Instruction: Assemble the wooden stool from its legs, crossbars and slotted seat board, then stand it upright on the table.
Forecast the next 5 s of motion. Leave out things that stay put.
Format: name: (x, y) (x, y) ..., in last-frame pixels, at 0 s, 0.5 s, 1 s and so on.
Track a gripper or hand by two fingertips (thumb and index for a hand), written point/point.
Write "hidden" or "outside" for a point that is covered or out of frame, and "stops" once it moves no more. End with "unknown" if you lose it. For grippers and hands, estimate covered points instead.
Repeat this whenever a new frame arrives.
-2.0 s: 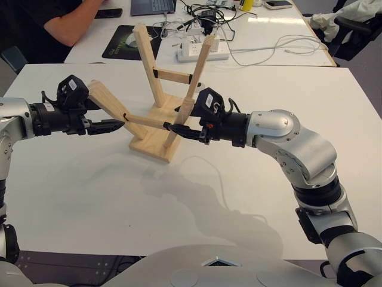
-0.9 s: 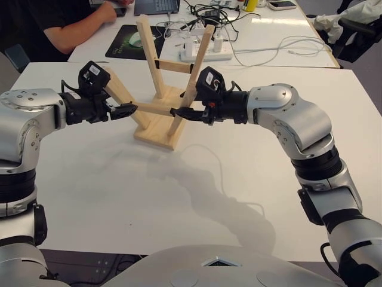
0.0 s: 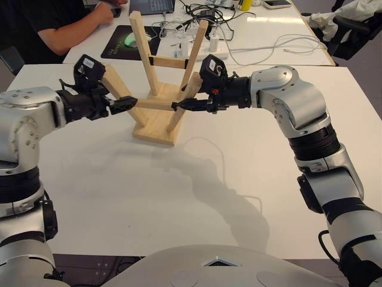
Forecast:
wooden stool: (159, 88) (157, 85) (164, 89) (172, 96) (172, 98) (169, 97) (169, 97) (168, 98) (166, 98) (165, 99) (164, 101)
left gripper: (137, 100)/(118, 87) (116, 52)/(93, 29) (120, 71)/(99, 50) (124, 74)/(104, 56) (147, 56)/(122, 35) (171, 49)/(148, 31) (180, 83)/(172, 78) (175, 60)/(167, 56) (168, 39)/(160, 35) (159, 23)/(151, 21) (150, 7)/(141, 6)
right gripper: (175, 105)/(181, 89) (172, 101)/(178, 85) (186, 102)/(188, 87) (198, 109)/(198, 94) (198, 112)/(199, 97) (194, 112)/(196, 97) (193, 112)/(195, 97) (191, 112)/(194, 97) (190, 113)/(192, 98) (188, 114)/(191, 99) (187, 115)/(190, 100)

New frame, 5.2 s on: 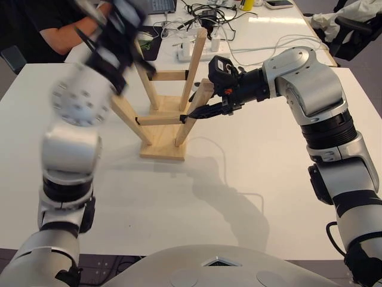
wooden stool: (164, 101) (164, 102) (164, 102) (163, 101) (160, 99) (161, 98) (164, 94) (169, 93) stops
left gripper: (146, 1)/(137, 0) (137, 46)/(129, 44) (127, 91)/(121, 89) (121, 119)/(116, 116) (121, 120)/(116, 117) (124, 120)/(119, 117) (134, 123)/(129, 120) (145, 121)/(140, 119) (147, 121)/(141, 118) (148, 121)/(143, 118) (150, 121)/(145, 118)
right gripper: (187, 116)/(189, 100) (187, 119)/(189, 103) (188, 121)/(190, 105) (187, 120)/(188, 104) (185, 116)/(186, 100) (183, 112)/(186, 94) (181, 101)/(187, 77) (207, 103)/(218, 80) (234, 43)/(250, 30) (222, 5)/(235, 3) outside

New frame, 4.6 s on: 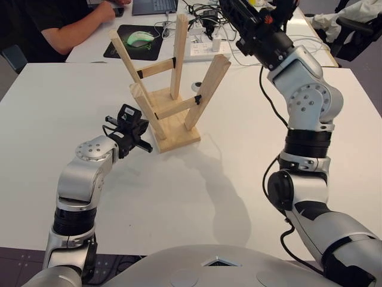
left gripper: (149, 121)/(143, 118) (151, 121)/(145, 118) (152, 121)/(146, 118) (152, 120)/(146, 117) (152, 121)/(146, 118) (152, 121)/(147, 118) (153, 121)/(148, 118) (145, 117)/(139, 114) (123, 99)/(117, 98) (131, 93)/(125, 92) (110, 91)/(104, 91)
right gripper: (218, 0)/(230, 0) outside (199, 16)/(204, 12) outside outside (201, 27)/(205, 23) outside (214, 38)/(218, 34) (274, 30)/(280, 28) (243, 56)/(248, 54) (238, 85)/(243, 83)

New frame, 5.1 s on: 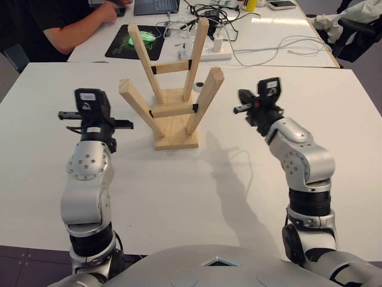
wooden stool: (173, 93) (178, 94) (181, 94) (181, 94) (181, 94) (181, 94) (181, 94) (178, 96) (179, 95) (183, 91) (181, 88)
left gripper: (104, 91)/(98, 91) (133, 97)/(127, 96) (156, 101)/(151, 99) (157, 100)/(152, 99) (158, 100)/(153, 98) (159, 99)/(153, 97) (153, 95)/(147, 94) (141, 92)/(135, 91) (136, 85)/(130, 84) (132, 73)/(127, 72) (135, 77)/(130, 76)
right gripper: (238, 91)/(243, 89) (225, 70)/(230, 67) (214, 54)/(219, 51) (211, 60)/(216, 57) (209, 66)/(213, 63) (214, 56)/(219, 55) (267, 7)/(274, 6) (258, 60)/(262, 57) (219, 89)/(223, 86) (218, 96)/(222, 93) (214, 90)/(218, 87)

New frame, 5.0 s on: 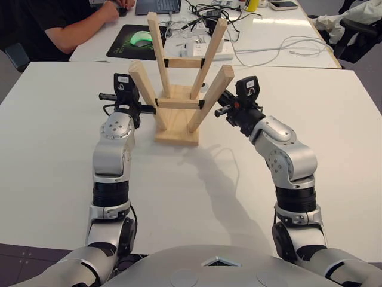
wooden stool: (181, 88) (181, 92) (180, 91) (177, 93) (158, 96) (153, 100) (166, 110) stops
left gripper: (135, 77)/(130, 76) (92, 115)/(87, 114) (82, 90)/(76, 91) (130, 108)/(124, 107) (170, 88)/(164, 87) (137, 63)/(131, 62) (188, 64)/(181, 62) (163, 18)/(155, 17) (136, 54)/(129, 52) (140, 67)/(133, 65) (138, 71)/(132, 69)
right gripper: (214, 90)/(218, 87) (241, 87)/(245, 85) (290, 73)/(295, 72) (231, 100)/(236, 98) (182, 97)/(186, 94) (233, 93)/(238, 91) (230, 87)/(235, 85) (245, 53)/(251, 52) (255, 0)/(263, 0) (226, 9)/(233, 7) (196, 22)/(202, 18)
hand on the right: (119, 5)/(125, 8) (119, 6)/(124, 8) (117, 6)/(122, 8) (117, 6)/(122, 8) (115, 7)/(120, 9) (117, 6)/(122, 8) (117, 7)/(123, 9) (116, 8)/(121, 11) stops

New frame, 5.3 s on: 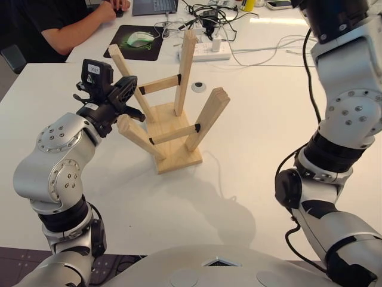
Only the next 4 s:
wooden stool: (169, 112) (169, 114) (170, 115) (170, 116) (170, 116) (170, 116) (186, 109) (188, 107) (190, 104)
left gripper: (137, 77)/(130, 75) (138, 78)/(132, 76) (138, 77)/(132, 76) (129, 83)/(121, 81) (98, 97)/(91, 95) (119, 106)/(110, 102) (129, 107)/(119, 103) (134, 107)/(125, 103) (139, 107)/(130, 102)
right gripper: outside (198, 51)/(202, 48) (207, 47)/(212, 44) (254, 26)/(262, 24) (226, 153)/(230, 145) (193, 155)/(207, 141) (225, 126)/(239, 117) (221, 131)/(232, 121) (218, 137)/(226, 126)

